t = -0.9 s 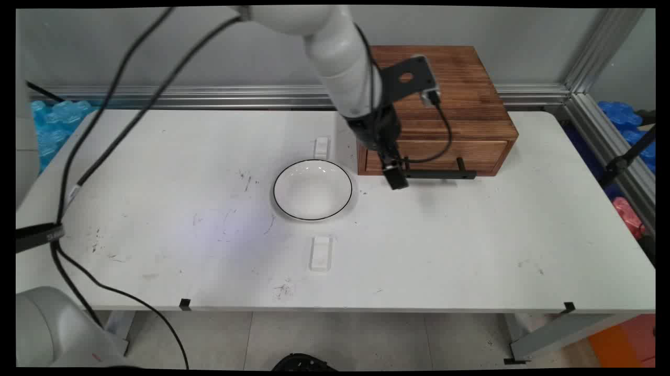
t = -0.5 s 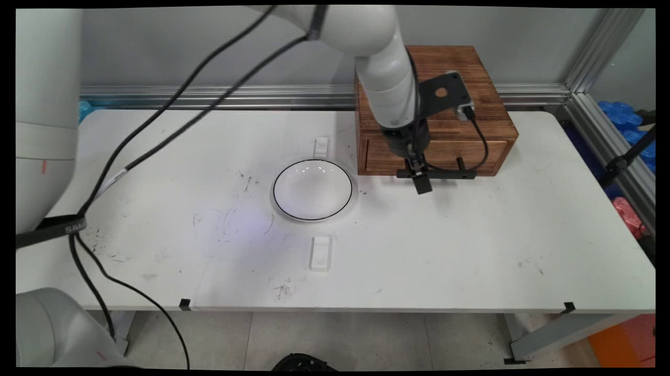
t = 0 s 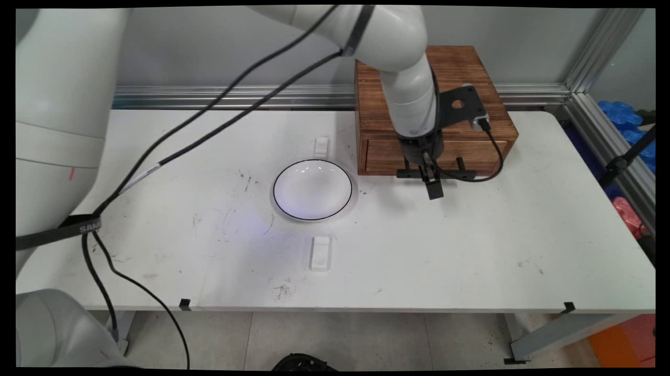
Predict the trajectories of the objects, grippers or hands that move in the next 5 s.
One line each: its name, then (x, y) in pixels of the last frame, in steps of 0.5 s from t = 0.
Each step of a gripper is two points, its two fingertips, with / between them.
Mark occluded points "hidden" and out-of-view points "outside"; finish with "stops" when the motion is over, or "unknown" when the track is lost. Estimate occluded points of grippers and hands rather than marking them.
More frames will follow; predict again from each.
wooden drawer with black handle: (427, 125) (427, 125) (428, 128) (429, 131) (431, 136) (434, 150) (439, 163) (443, 177) (446, 189) (450, 202) (452, 210)
silver knife: hidden hidden hidden hidden hidden (433, 160) (436, 175) (439, 190) (442, 203) (444, 215) (448, 223)
robot gripper: (431, 193)/(426, 169) (434, 192)/(430, 170) (436, 194)/(432, 176) (437, 196)/(434, 182) (439, 203)/(437, 191) (442, 221)/(440, 210) (444, 240)/(442, 229) (447, 259)/(445, 248) (450, 277)/(448, 266) (454, 295)/(452, 283) (456, 308)/(454, 296)

